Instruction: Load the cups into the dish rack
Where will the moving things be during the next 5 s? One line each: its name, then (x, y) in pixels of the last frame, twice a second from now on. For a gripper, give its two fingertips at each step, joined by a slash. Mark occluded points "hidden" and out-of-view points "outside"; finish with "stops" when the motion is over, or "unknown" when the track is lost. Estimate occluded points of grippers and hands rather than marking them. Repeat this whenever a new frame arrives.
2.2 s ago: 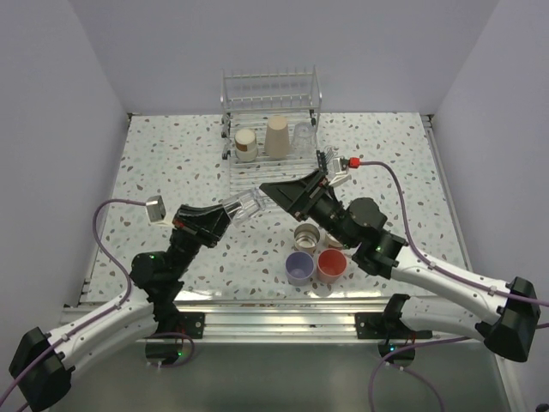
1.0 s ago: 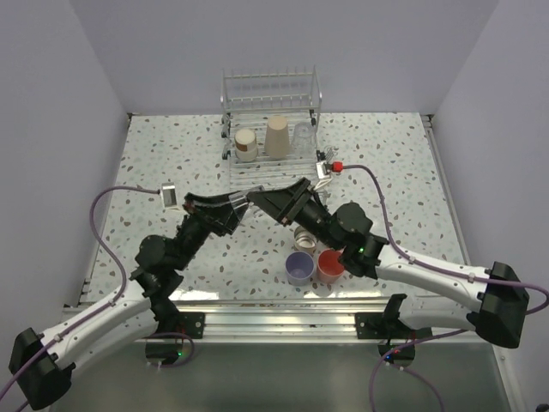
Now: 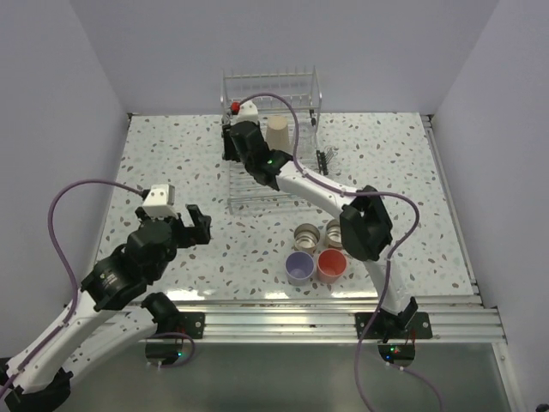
lavender plastic cup: (299, 268) (299, 268) (299, 268) (299, 268) (299, 268) (299, 268) (299, 268) (299, 268) (299, 268) (293, 261) (261, 234)
robot's left gripper: (176, 218)/(209, 217) (169, 217)/(201, 216) (167, 216)/(200, 215) (167, 217)/(199, 215) (166, 217)/(199, 215) (165, 217)/(198, 215) (165, 216)/(198, 215) (245, 233)/(272, 245) (269, 245)/(294, 259) (286, 254)/(287, 254) (249, 220)/(250, 220)
robot's right gripper: (229, 144)/(245, 141) (231, 158)/(246, 155) (234, 158)/(248, 155) (238, 157)/(252, 154) (231, 159)/(253, 155) (231, 168)/(258, 163) (242, 170)/(272, 163) (310, 182)/(344, 182) (323, 200)/(355, 200) (322, 203)/(355, 204) (281, 205)/(307, 204)

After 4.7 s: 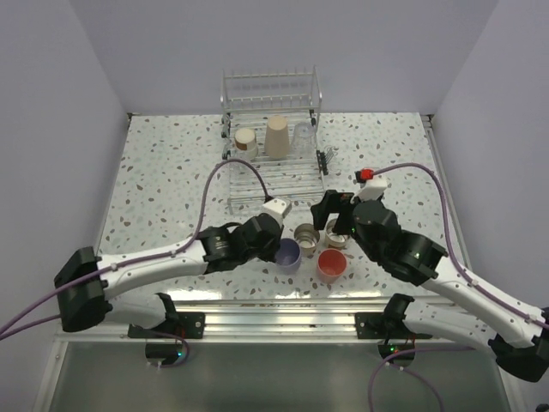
lavender plastic cup: (287, 256) (244, 223) (226, 217) (225, 212) (232, 208) (261, 181) (274, 156) hidden hidden hidden hidden
robot's left gripper: (278, 245)/(278, 245) (216, 211)/(216, 212) (204, 207)/(204, 207) (205, 205)/(205, 205) (219, 201)/(228, 203) (207, 218)/(240, 223) (184, 217)/(217, 224) (179, 219)/(209, 228) (186, 216)/(216, 226) stops
robot's right gripper: (312, 207)/(344, 206) (249, 190)/(266, 195) (219, 188)/(214, 204) (224, 193)/(219, 206) (231, 191)/(235, 200) (264, 154)/(286, 160) (263, 143)/(286, 144) (260, 149)/(281, 148) (260, 149)/(281, 149) (260, 149)/(281, 148) (261, 153)/(288, 152)

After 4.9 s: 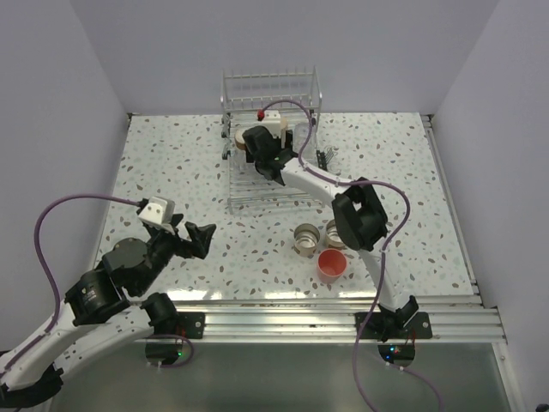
cream and brown steel cup: (306, 239) (306, 239) (306, 239) (306, 239) (305, 239) (295, 230) (275, 213) (261, 210) (253, 208) (246, 205) (239, 203)
robot's left gripper: (184, 214)/(214, 224) (181, 213)/(212, 222) (214, 214)/(244, 224) (265, 223)/(291, 235) (286, 222)/(304, 230) (295, 230)/(295, 230) (257, 194)/(257, 194) (242, 199)/(242, 200) (239, 200)/(239, 200) (232, 196)/(232, 196) (227, 194)/(227, 194)
robot's right gripper: (259, 150)/(285, 150) (272, 138)/(305, 141) (309, 160)/(344, 165) (342, 185)/(373, 192) (343, 197)/(374, 203) (345, 199)/(375, 205) (320, 194)/(340, 199) (288, 182)/(291, 189) (270, 188)/(272, 193) (259, 189)/(261, 194) (246, 196)/(246, 198)

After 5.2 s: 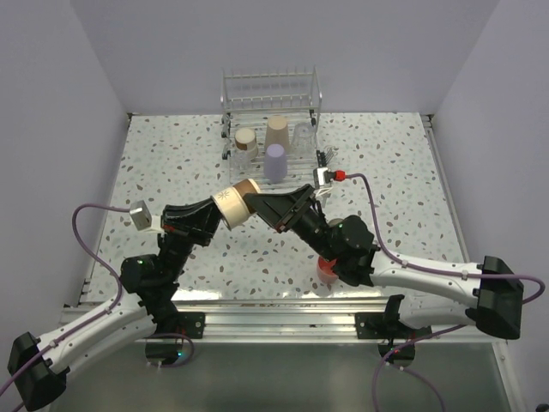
cream and brown steel cup: (237, 203) (244, 192) (279, 163) (298, 141) (298, 147) hidden hidden hidden hidden hidden (305, 160)
robot's left gripper: (226, 194)/(226, 194) (233, 177)/(249, 181) (205, 209)/(235, 209) (194, 218)/(226, 222) (186, 215)/(219, 219) (185, 214)/(218, 219) (185, 214)/(218, 219) (185, 213)/(218, 218) (185, 213)/(218, 217) (184, 212)/(217, 217) (193, 213)/(225, 218)
robot's right gripper: (245, 196)/(244, 197) (250, 188)/(257, 188) (279, 147)/(301, 149) (290, 129)/(314, 131) (289, 133)/(311, 134) (299, 148)/(322, 150) (296, 154)/(317, 155) (295, 152)/(316, 153) (294, 157)/(321, 158) (300, 137)/(330, 140) (307, 196)/(336, 199)

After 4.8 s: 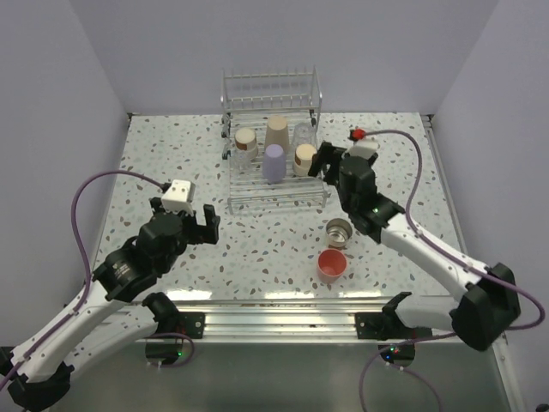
coral red plastic cup: (331, 265) (331, 265) (331, 265) (331, 265) (331, 265) (318, 261) (275, 219) (273, 206) (269, 205) stops
robot's left gripper: (185, 212)/(218, 217) (233, 221)/(261, 230) (271, 235)/(296, 248) (293, 238)/(317, 253) (310, 250)/(328, 263) (309, 251)/(310, 251) (261, 210)/(261, 210) (256, 196)/(256, 196) (250, 197)/(250, 197) (241, 198)/(241, 198) (253, 195)/(253, 195)
robot's right gripper: (314, 156)/(345, 161) (316, 219)/(341, 223) (321, 213)/(344, 219) (327, 213)/(348, 220) (328, 213)/(349, 221) (328, 213)/(350, 221) (319, 202)/(336, 208) (297, 195)/(301, 202) (282, 188)/(276, 202) (285, 181)/(273, 194) (280, 183)/(270, 193)

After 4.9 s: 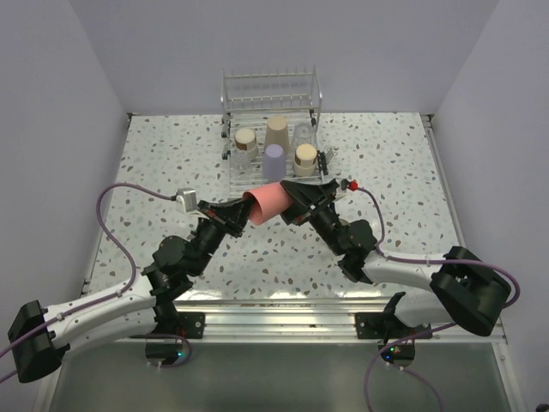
coral red plastic cup: (269, 202) (269, 199) (269, 197) (273, 162) (265, 166) (252, 172) (244, 177) stops
robot's left gripper: (252, 196)/(253, 196) (255, 193)/(257, 193) (239, 200)/(265, 200) (199, 212)/(231, 214) (176, 218)/(209, 224) stops
robot's right gripper: (281, 182)/(270, 193) (279, 181)/(271, 190) (277, 180)/(272, 186) (279, 130)/(298, 132) (255, 157)/(278, 152) (240, 159)/(261, 153) (231, 167)/(252, 160) (231, 163)/(252, 158) (235, 166)/(256, 161) (235, 168)/(256, 164) (231, 171)/(258, 165)

